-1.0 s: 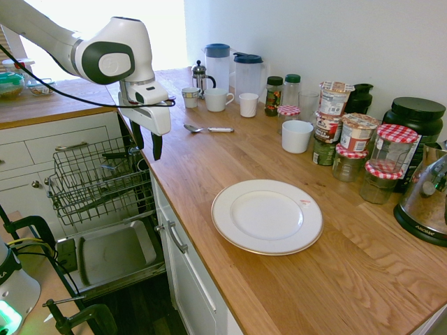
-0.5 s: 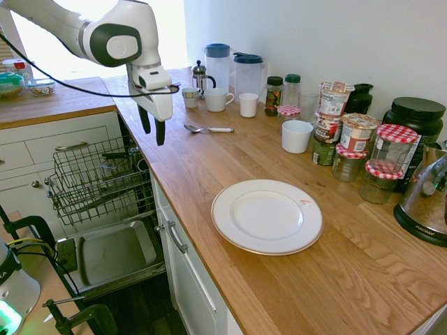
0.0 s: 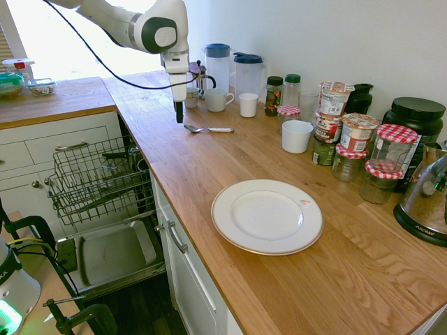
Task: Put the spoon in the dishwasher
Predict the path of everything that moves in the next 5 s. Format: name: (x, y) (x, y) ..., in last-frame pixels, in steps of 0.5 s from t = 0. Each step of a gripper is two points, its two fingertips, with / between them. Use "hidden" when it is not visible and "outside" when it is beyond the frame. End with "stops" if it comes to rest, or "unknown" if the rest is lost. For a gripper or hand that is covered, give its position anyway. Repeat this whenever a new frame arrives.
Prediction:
metal spoon with white handle: (209, 129) (209, 129) (209, 129) (209, 129) (209, 129) (209, 128) (208, 127) (181, 110) (130, 119) (96, 136) (97, 161)
gripper: (182, 121)/(180, 111) (197, 123)/(200, 114) (208, 132)/(211, 124) (209, 133)/(212, 126) (209, 132)/(211, 126) (211, 131)/(212, 128) (214, 129)/(214, 129) (180, 105)/(180, 105) (132, 115)/(132, 114) (99, 134)/(99, 133) (100, 157)/(99, 157)

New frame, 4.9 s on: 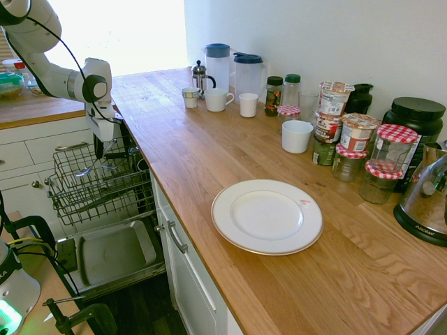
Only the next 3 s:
metal spoon with white handle: (96, 159) (98, 175) (99, 182) (100, 188) (100, 192) (100, 196) (100, 198)
gripper: (100, 155)/(100, 155) (102, 171)/(102, 171) (105, 181)/(105, 181) (104, 186)/(104, 185) (104, 185)/(104, 185) (104, 180)/(100, 176) (91, 161)/(85, 154)

